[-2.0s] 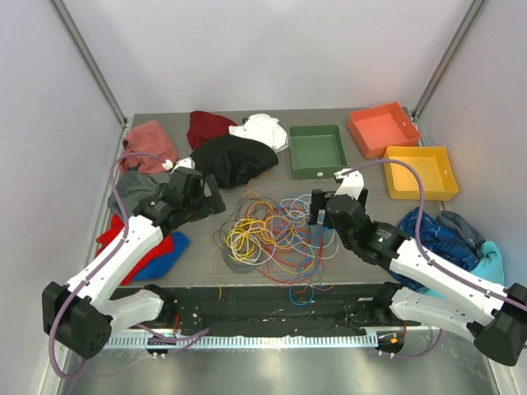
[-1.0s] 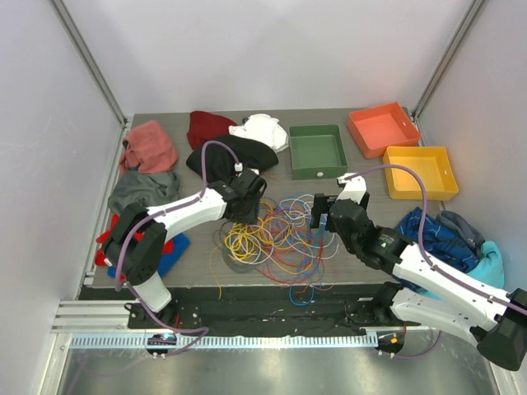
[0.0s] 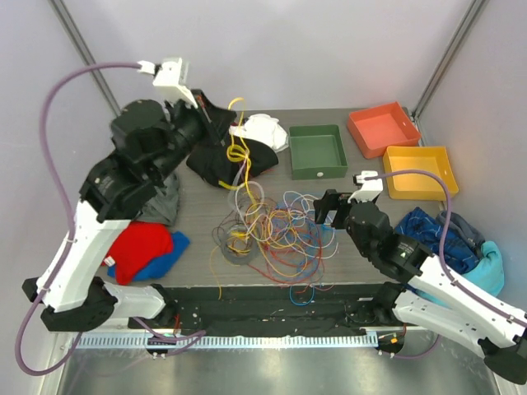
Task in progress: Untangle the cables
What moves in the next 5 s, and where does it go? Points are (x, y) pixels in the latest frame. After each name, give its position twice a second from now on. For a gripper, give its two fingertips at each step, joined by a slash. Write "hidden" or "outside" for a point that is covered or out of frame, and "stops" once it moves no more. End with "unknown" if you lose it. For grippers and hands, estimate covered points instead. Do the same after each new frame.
thick yellow cable: (240, 164) (265, 172) (284, 185) (275, 173) (297, 145) (283, 106) (296, 104) (306, 115) (312, 120) (312, 93) (311, 110)
white cable: (249, 203) (257, 211) (251, 220) stops
robot's left gripper: (235, 112)/(236, 112) (272, 128)/(273, 128) (276, 144)/(276, 144) (276, 134)/(276, 134) (297, 89)/(298, 89) (293, 69)/(293, 69) (308, 55)/(308, 55) (315, 69)/(315, 69) (322, 93)/(322, 93) (314, 51)/(315, 51) (304, 38)/(305, 38)
robot's right gripper: (316, 201)/(345, 201) (322, 197)/(349, 198) (305, 192)/(329, 190) (296, 199)/(317, 196) (346, 188)/(369, 192) (350, 194)/(374, 199) (345, 199)/(369, 203) (347, 199)/(371, 203) (342, 202)/(368, 206) (338, 195)/(364, 200) (310, 176)/(337, 176)

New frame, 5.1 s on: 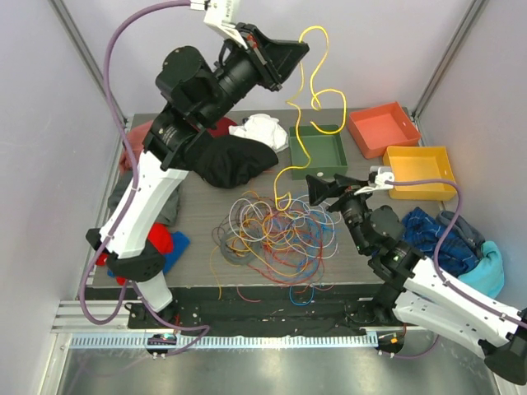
thick yellow cable: (311, 113) (315, 129) (328, 153) (332, 168) (329, 173) (348, 157) (377, 135) (409, 126) (407, 159) (416, 156) (434, 129)
robot's left gripper: (308, 45)/(308, 45) (319, 84)/(319, 84) (339, 115)/(340, 115) (346, 133)/(346, 134) (332, 132)/(333, 133) (296, 141)/(328, 151) (222, 171)/(254, 169) (218, 217)/(246, 214) (224, 228)/(251, 226) (229, 232)/(257, 230) (233, 236)/(261, 234)
robot's right gripper: (309, 175)/(336, 174) (335, 178)/(359, 170) (315, 167)/(343, 157) (311, 154)/(326, 150) (332, 155)/(333, 154) (341, 145)/(341, 145) (378, 114)/(379, 114) (426, 94)/(426, 95) (447, 123)/(447, 123) (448, 128)/(448, 128) (469, 90)/(470, 90)

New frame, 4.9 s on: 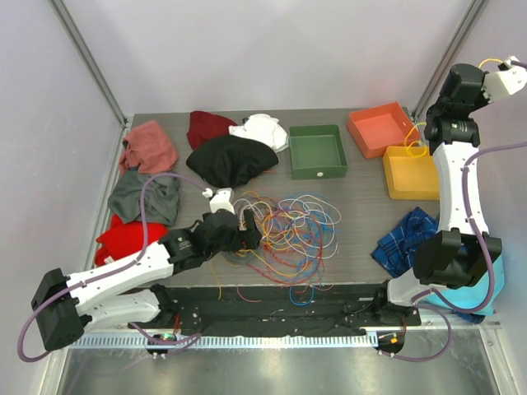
thick yellow cable: (436, 123) (425, 150) (414, 176) (409, 179) stops
white cable: (251, 220) (251, 220) (251, 220) (251, 220) (251, 220) (251, 220) (252, 219) (253, 205) (256, 157) (279, 142) (292, 128)
robot's left gripper: (233, 236)/(260, 235) (235, 238)/(263, 237) (238, 238)/(265, 238) (239, 238)/(266, 238) (241, 235)/(268, 234) (232, 229)/(260, 226) (251, 210)/(269, 204) (248, 192)/(249, 192) (263, 117)/(264, 117) (288, 105)/(289, 105) (299, 86)/(299, 86)
robot's right gripper: (468, 92)/(468, 92) (451, 118)/(451, 118) (432, 159)/(432, 159) (414, 170)/(424, 182) (391, 141)/(406, 157) (312, 199)/(330, 202) (318, 206)/(335, 208) (319, 207)/(335, 208) (302, 208)/(318, 205) (325, 198)/(341, 197) (358, 199)/(375, 202)

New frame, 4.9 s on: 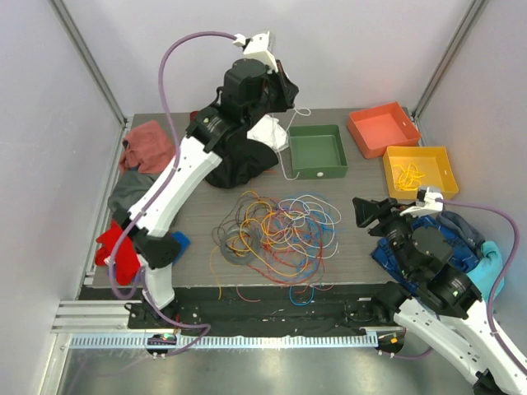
white cable: (287, 132) (302, 119) (311, 132) (313, 148) (313, 153) stops
thin orange-yellow cable: (272, 224) (272, 224) (272, 224) (272, 224) (272, 224) (272, 224) (272, 224) (272, 224) (272, 225) (268, 210) (254, 174)
robot's left gripper: (297, 89)/(298, 89) (312, 79)/(313, 79) (327, 90)/(328, 90) (323, 121)/(324, 121) (305, 134)/(329, 132) (277, 134)/(304, 131) (253, 211)/(280, 212) (246, 234)/(269, 232) (263, 231)/(274, 230) (265, 223)/(266, 223) (234, 163)/(234, 163)
robot's right gripper: (354, 198)/(371, 200) (363, 198)/(381, 201) (364, 199)/(382, 202) (363, 199)/(381, 203) (361, 199)/(378, 204) (340, 204)/(360, 208) (320, 213)/(341, 215) (313, 217)/(332, 219) (319, 217)/(337, 219) (323, 217)/(341, 220) (325, 215)/(343, 217)

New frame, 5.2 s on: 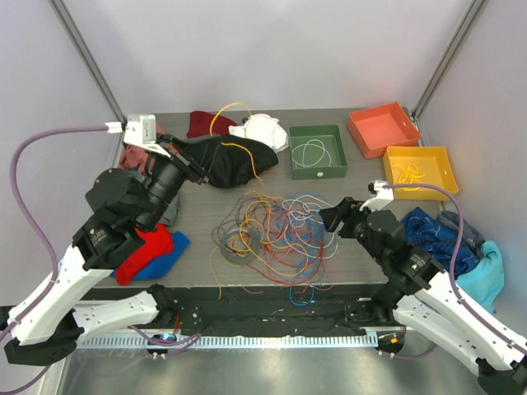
thin orange-yellow cable: (244, 151) (255, 121) (266, 120) (264, 122) (249, 138) (235, 152) (250, 163) (268, 148) (269, 148) (272, 159) (317, 146)
robot's left gripper: (221, 136)/(222, 136) (228, 96)/(229, 96) (245, 100)/(246, 100) (243, 101)/(243, 102) (210, 128)/(210, 128) (206, 136)/(207, 136) (230, 149)/(231, 149) (252, 127)/(252, 127) (245, 126)/(246, 126) (231, 171)/(232, 171) (237, 198)/(255, 199)
robot's right gripper: (321, 211)/(338, 213) (302, 204)/(316, 201) (276, 194)/(291, 188) (272, 176)/(275, 175) (306, 124)/(306, 124) (316, 144)/(316, 144) (285, 173)/(303, 164) (267, 194)/(283, 183) (278, 178)/(278, 178) (314, 128)/(314, 128) (337, 112)/(337, 112)

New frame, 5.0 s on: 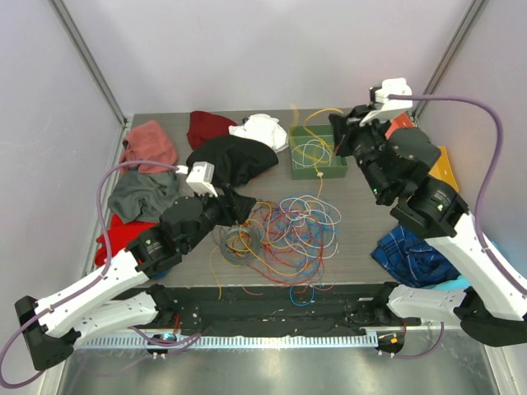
thin orange-yellow cable: (316, 146) (338, 146) (386, 124) (432, 143) (424, 164) (417, 175) stops
robot's left gripper: (238, 197)/(255, 198) (234, 214)/(253, 215) (241, 227)/(258, 227) (243, 236)/(259, 236) (242, 239)/(257, 239) (242, 241)/(258, 240) (244, 242)/(260, 242) (246, 241)/(262, 241) (239, 240)/(256, 238) (236, 246)/(251, 243) (245, 244)/(252, 243)
robot's right gripper: (334, 114)/(334, 114) (353, 102)/(354, 102) (405, 78)/(405, 78) (463, 93)/(463, 93) (445, 122)/(445, 122) (436, 160)/(436, 160) (412, 165)/(427, 178) (385, 154)/(400, 167) (307, 200)/(324, 200) (279, 224)/(294, 220) (288, 224)/(303, 221)

